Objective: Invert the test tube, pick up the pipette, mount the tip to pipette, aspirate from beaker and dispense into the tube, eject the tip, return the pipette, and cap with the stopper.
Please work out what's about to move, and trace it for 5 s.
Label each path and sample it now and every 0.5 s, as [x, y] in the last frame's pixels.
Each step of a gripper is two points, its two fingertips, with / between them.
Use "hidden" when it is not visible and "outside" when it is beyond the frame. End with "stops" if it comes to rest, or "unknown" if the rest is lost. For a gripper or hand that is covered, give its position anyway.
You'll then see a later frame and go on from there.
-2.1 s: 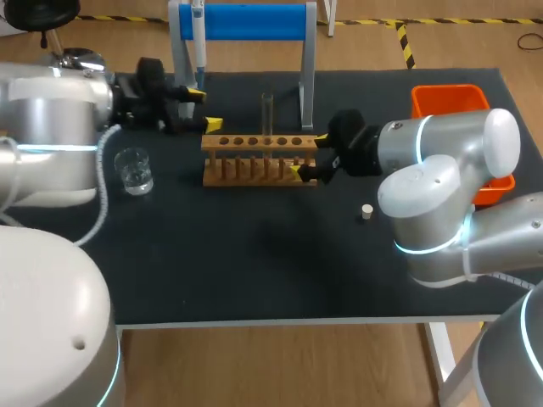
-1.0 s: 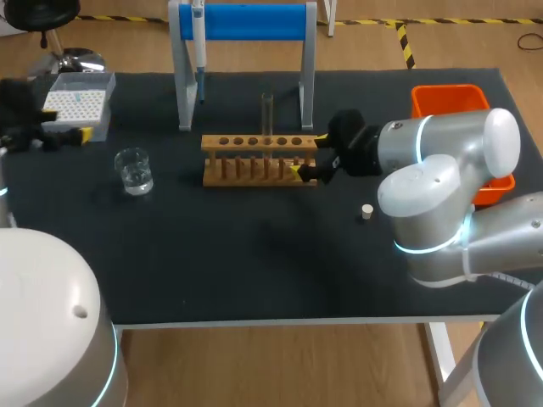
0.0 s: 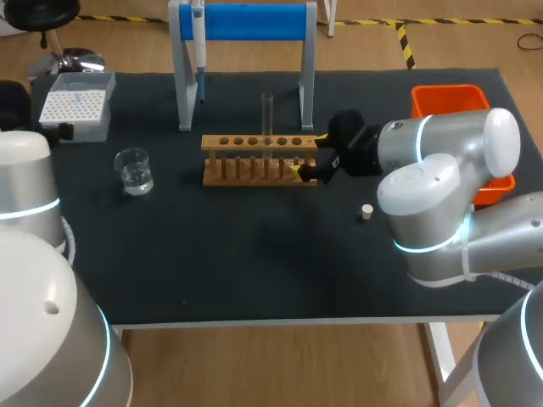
robot's left gripper: [29, 118]/[70, 126] [38, 106]/[79, 112] [43, 100]/[83, 104] [49, 96]/[87, 99] [57, 91]/[91, 94] [69, 93]/[84, 94] [70, 95]/[84, 96] [72, 95]/[85, 96] [73, 95]/[85, 95] [74, 95]/[84, 96] [77, 95]/[80, 96]

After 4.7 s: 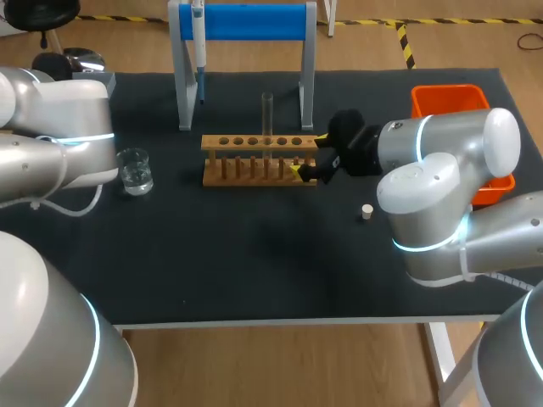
blue pipette tip: hidden hidden hidden hidden hidden hidden [118, 69] [154, 82] [200, 99] [229, 107] [255, 111]
robot's left gripper: [75, 95]/[81, 96] [77, 95]/[79, 95] [75, 86]/[78, 87] [72, 71]/[75, 71] [93, 52]/[95, 52] [129, 54]/[131, 55] [116, 56]/[118, 57] [161, 78]/[162, 80] [204, 84]/[205, 86] [244, 94]/[245, 97] [267, 97]/[268, 99]

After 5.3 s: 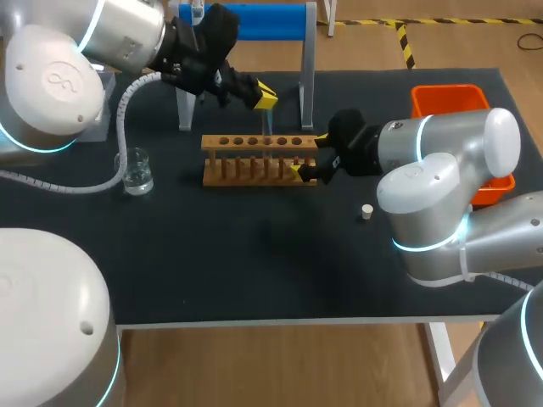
robot's right gripper: [291, 169]/[312, 145] [291, 171]/[313, 146] [312, 174]/[328, 144] [327, 171]/[330, 134] [335, 162]/[332, 124] [304, 151]/[300, 114] [288, 135]/[283, 105] [276, 127]/[271, 104] [265, 122]/[261, 105] [257, 120]/[253, 105] [253, 115]/[252, 112]

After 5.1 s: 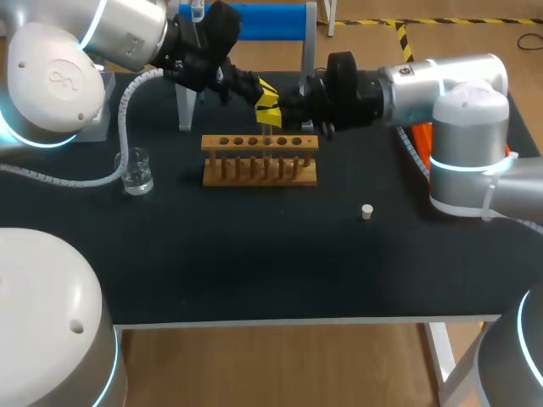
blue pipette tip: [271, 114] [287, 118] [344, 143] [401, 168] [423, 180] stops
robot's left gripper: [276, 96]/[277, 98] [273, 88]/[281, 108] [271, 83]/[283, 114] [271, 83]/[283, 114] [271, 83]/[283, 114] [271, 83]/[283, 114] [217, 67]/[238, 90] [157, 56]/[190, 72] [145, 45]/[185, 54] [144, 38]/[188, 43] [155, 33]/[199, 35]
robot's right gripper: [253, 115]/[253, 113] [269, 122]/[269, 120] [330, 143]/[330, 141] [392, 173]/[391, 171] [407, 186]/[407, 183] stops

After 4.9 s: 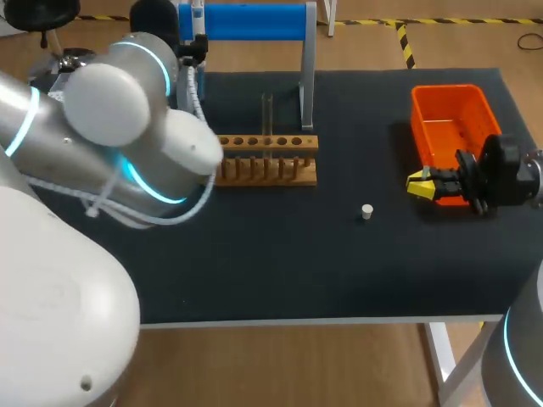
robot's left gripper: [153, 33]/[197, 35] [165, 35]/[208, 34] [178, 34]/[220, 35] [192, 30]/[222, 31] [189, 23]/[221, 25] [186, 20]/[216, 22] [185, 19]/[213, 21] [186, 19]/[212, 21] [190, 20]/[206, 21] [191, 13]/[202, 14] outside

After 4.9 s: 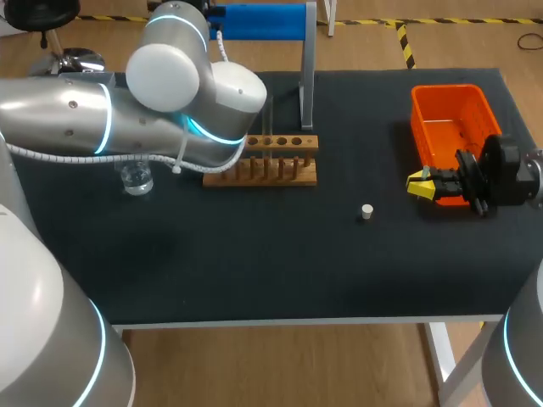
white and blue pipette: hidden [199, 14] [182, 15] [165, 17] [187, 19] [208, 24] [234, 33] [259, 41] [280, 46] [290, 46] [297, 52]
robot's left gripper: outside outside outside outside outside outside outside/[247, 7] [273, 5]/[277, 15] [292, 9]/[294, 19] [301, 11]/[305, 20] [307, 16]/[312, 26]

